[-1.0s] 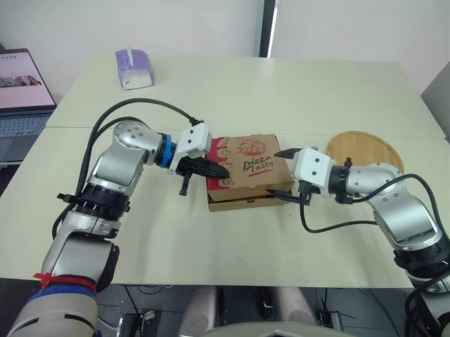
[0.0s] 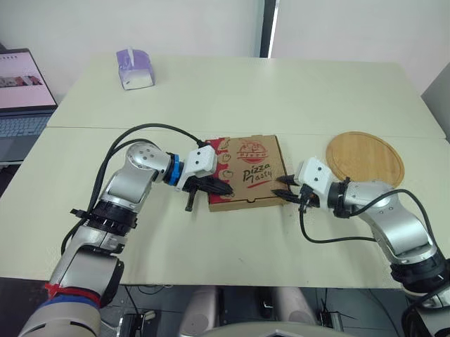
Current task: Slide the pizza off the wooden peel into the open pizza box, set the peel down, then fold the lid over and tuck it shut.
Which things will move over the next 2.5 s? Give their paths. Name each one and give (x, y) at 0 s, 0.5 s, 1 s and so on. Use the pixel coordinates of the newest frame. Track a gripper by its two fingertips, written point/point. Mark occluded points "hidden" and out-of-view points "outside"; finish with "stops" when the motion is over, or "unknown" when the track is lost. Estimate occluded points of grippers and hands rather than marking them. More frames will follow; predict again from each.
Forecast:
left gripper: (233, 190)/(232, 192) (211, 150)/(210, 152) (182, 142)/(182, 144) (184, 160)/(185, 162) (207, 169)/(208, 172) (190, 170)/(190, 172)
right gripper: (276, 179)/(271, 191) (284, 171)/(284, 173) (304, 162)/(303, 164) (306, 173)/(305, 176) (294, 191)/(293, 194) (307, 187)/(306, 189)

